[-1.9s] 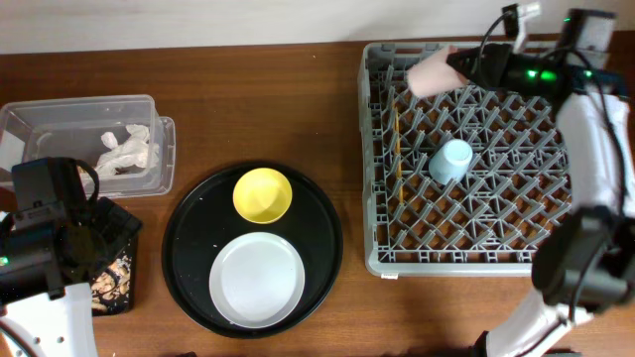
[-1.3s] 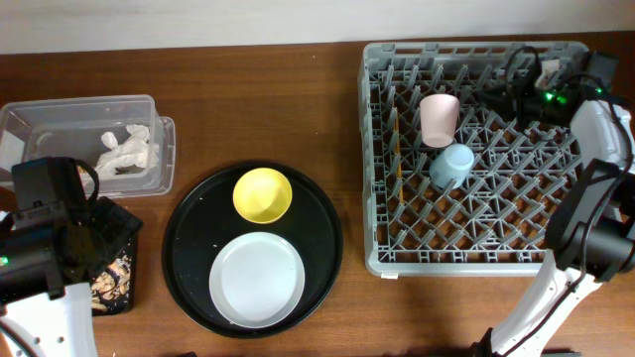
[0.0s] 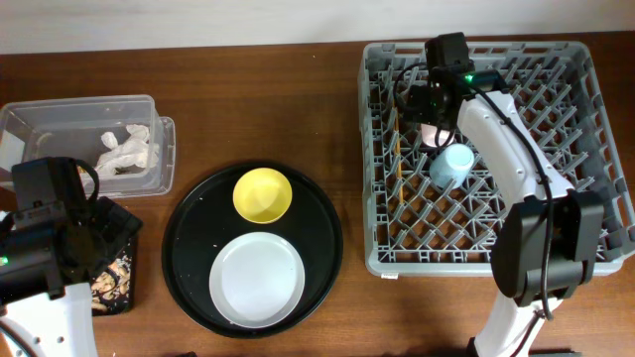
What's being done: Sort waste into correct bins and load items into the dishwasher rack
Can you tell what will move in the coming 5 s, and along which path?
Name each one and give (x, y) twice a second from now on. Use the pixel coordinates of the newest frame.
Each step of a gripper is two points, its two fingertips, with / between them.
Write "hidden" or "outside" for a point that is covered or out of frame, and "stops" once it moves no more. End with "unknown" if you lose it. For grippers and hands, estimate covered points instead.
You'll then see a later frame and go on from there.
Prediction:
pink cup: (437, 122) (439, 123) (447, 100) (443, 98) (442, 95) (444, 107) (442, 116) hidden (442, 116) stops
yellow bowl: (262, 195) (262, 195) (262, 195) (262, 195) (262, 195) (262, 195) (262, 195) (262, 195) (263, 195) (266, 189) (271, 172)
right gripper: (429, 120)/(437, 124) (431, 116)/(442, 119) (441, 81)/(458, 113) (440, 78)/(448, 118) (440, 75)/(444, 116) (444, 80)/(450, 126) (444, 55)/(453, 99) (264, 145)/(273, 166) (236, 203)/(243, 209) (237, 193)/(244, 193) (241, 176)/(248, 178)

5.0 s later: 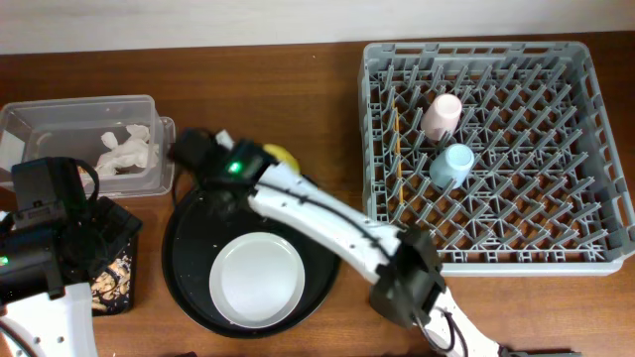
pink cup: (442, 116) (442, 116) hidden (442, 117) (443, 119) (443, 127) (443, 128) (444, 132) hidden (444, 131) (450, 117)
yellow bowl: (271, 172) (348, 161) (430, 150) (465, 176) (472, 202) (496, 222) (499, 222) (511, 223) (511, 223) (511, 223) (488, 216)
light blue cup: (451, 166) (451, 166) (451, 166) (453, 166) (458, 168) (467, 173) (469, 173) (475, 177) hidden hidden hidden
wooden chopsticks: (398, 155) (398, 155) (398, 155) (399, 157) (403, 162) (408, 170) (409, 171) (414, 178) (415, 178) (415, 178) (412, 159)
right gripper: (241, 176)/(248, 178) (318, 156)/(325, 160) (406, 133)/(412, 138) (458, 148)/(462, 153) (476, 170)/(480, 177) (537, 163)/(547, 179) (482, 211)/(489, 216) (433, 181)/(438, 190) (393, 198)/(403, 194) (391, 192)/(401, 189) (381, 157)/(392, 156)

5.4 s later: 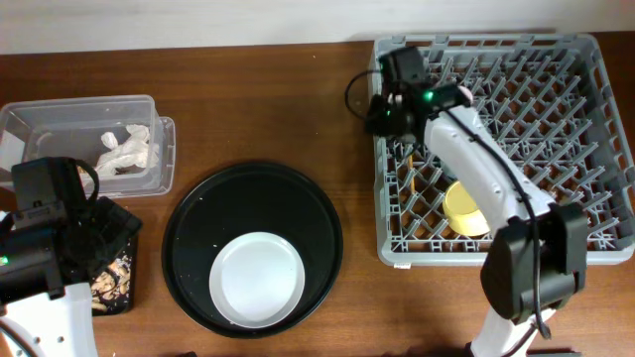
white plate: (257, 280) (257, 280) (256, 281) (259, 272) (307, 200) (431, 65) (400, 75) (400, 69) stops
right gripper: (376, 129)/(387, 129) (284, 234)/(313, 230) (292, 271)/(307, 275) (298, 261)/(305, 265) (339, 197)/(346, 202) (441, 92)/(448, 94) (407, 103)/(419, 108) (425, 129)/(441, 149) (461, 184)/(467, 225) (478, 243)/(528, 256) (466, 210)/(509, 220)

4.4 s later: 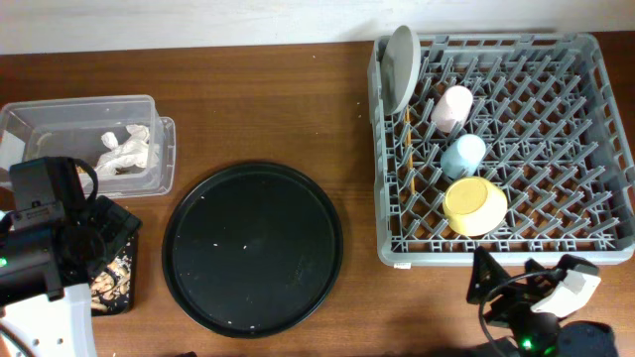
left gripper: (102, 201)/(137, 225) (102, 201)/(137, 225) (102, 201)/(137, 225) (102, 201)/(137, 225) (102, 201)/(137, 225) (101, 206)/(136, 229) (142, 214)/(171, 242) (172, 226)/(218, 231) (163, 229)/(217, 227) (157, 227)/(217, 227) (157, 227)/(217, 227)
right gripper: (480, 248)/(531, 261) (468, 214)/(511, 225) (465, 205)/(513, 214) (468, 208)/(525, 216) stops

